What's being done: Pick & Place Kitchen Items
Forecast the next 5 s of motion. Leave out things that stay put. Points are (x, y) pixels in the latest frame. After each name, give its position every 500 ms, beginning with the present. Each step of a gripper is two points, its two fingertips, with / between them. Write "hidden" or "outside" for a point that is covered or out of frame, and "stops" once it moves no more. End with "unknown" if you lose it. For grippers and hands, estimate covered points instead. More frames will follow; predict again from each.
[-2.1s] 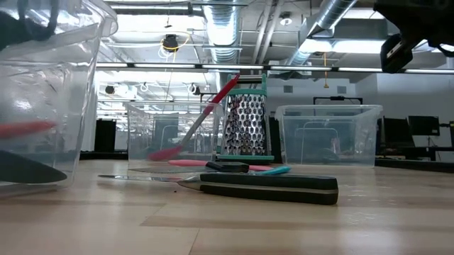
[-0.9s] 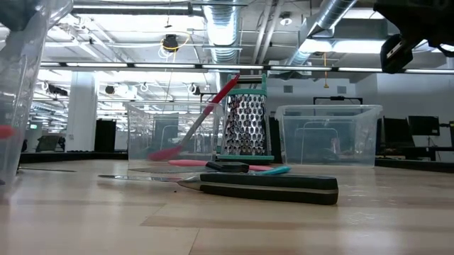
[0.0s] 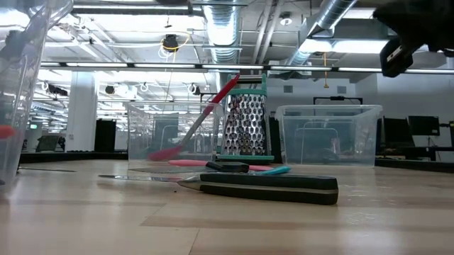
gray silicone spoon: (167, 1) (141, 17) (129, 36) (132, 62) (135, 86) (135, 90) (144, 98) (151, 105) (156, 110) (160, 116) (159, 125)
robot's left gripper: outside (121, 20)/(120, 19) (128, 40)/(128, 39) (132, 63)/(132, 63) (131, 90)/(131, 90) (132, 93)/(132, 93) (144, 100)/(144, 100) (148, 111)/(148, 111) (155, 115)/(155, 115) (159, 117)/(159, 117) (162, 115)/(163, 116)
robot's right gripper: (374, 16)/(374, 16) outside (379, 11)/(379, 11) (374, 17)/(374, 17) stops

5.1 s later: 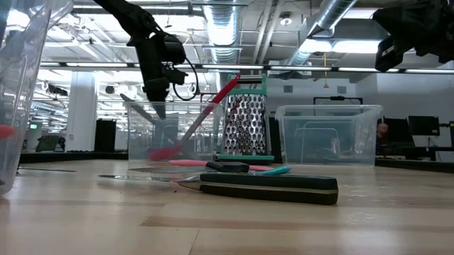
black serving spoon: hidden hidden hidden hidden hidden hidden (4, 149) hidden hidden (7, 53) hidden
orange-red handled utensil: (4, 132) (4, 132) (4, 132) (4, 132) (4, 132) (4, 129) hidden hidden (1, 177) stops
robot's left gripper: (163, 115)/(163, 116) (150, 58)/(147, 56) (80, 13)/outside outside outside outside outside outside outside outside outside

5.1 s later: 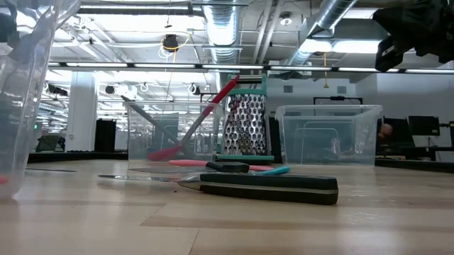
black serving spoon: hidden hidden hidden (162, 9) (148, 39) (142, 58) (141, 66) (146, 80) (150, 91) (156, 94) (159, 94)
robot's left gripper: outside outside outside (148, 10)/(148, 10) (130, 42)/(130, 42) (123, 61)/(123, 61) (123, 69)/(123, 69) (130, 83)/(130, 83) (133, 93)/(133, 93) (139, 95)/(139, 95) (144, 95)/(144, 95)

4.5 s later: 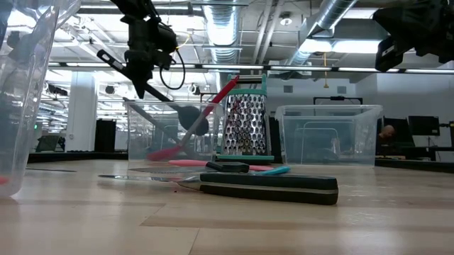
black serving spoon: (156, 94) (160, 94) (163, 105) (164, 105) (162, 119) stops
pink knife: (221, 165) (221, 165) (221, 165) (221, 165) (221, 165) (221, 165) (221, 165) (221, 165) (221, 165) (220, 146) (218, 98)
teal knife: (270, 171) (270, 171) (270, 171) (270, 171) (270, 171) (270, 171) (270, 171) (270, 171) (270, 171) (273, 172) (281, 172)
robot's left gripper: (140, 95)/(140, 95) (144, 96)/(144, 96) (147, 106)/(147, 106) (150, 106)/(150, 106) (151, 104)/(151, 103) (163, 40)/(165, 35) (189, 12)/outside (198, 79)/(202, 71) (210, 131)/(217, 131) (206, 165)/(212, 169) (209, 169)/(210, 170)

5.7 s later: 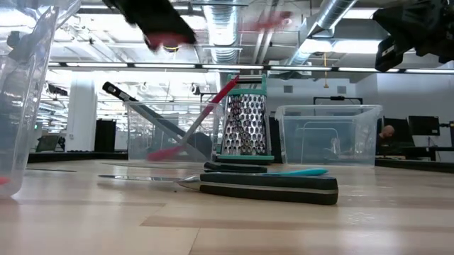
large clear plastic bin: (20, 91) (20, 91) (20, 91) (20, 91) (15, 79) (12, 77) (11, 86) stops
orange-red handled utensil: (3, 180) (3, 180) (3, 180) (3, 180) (3, 156) (3, 142) hidden hidden hidden hidden hidden
robot's left gripper: (195, 41)/(195, 39) outside outside outside outside outside outside (90, 32)/(84, 25) (92, 65)/(82, 56) (20, 105)/outside (17, 103)/outside

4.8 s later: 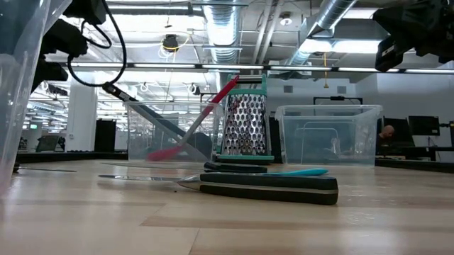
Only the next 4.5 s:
robot's left gripper: (18, 102)/outside (31, 112)/(8, 99) (53, 129)/(34, 117) (62, 137)/(46, 122) (87, 141)/(87, 136) (85, 141)/(89, 139) (56, 158)/(59, 160) (40, 149)/(40, 149) (14, 161)/(14, 161) (16, 173)/(16, 173)

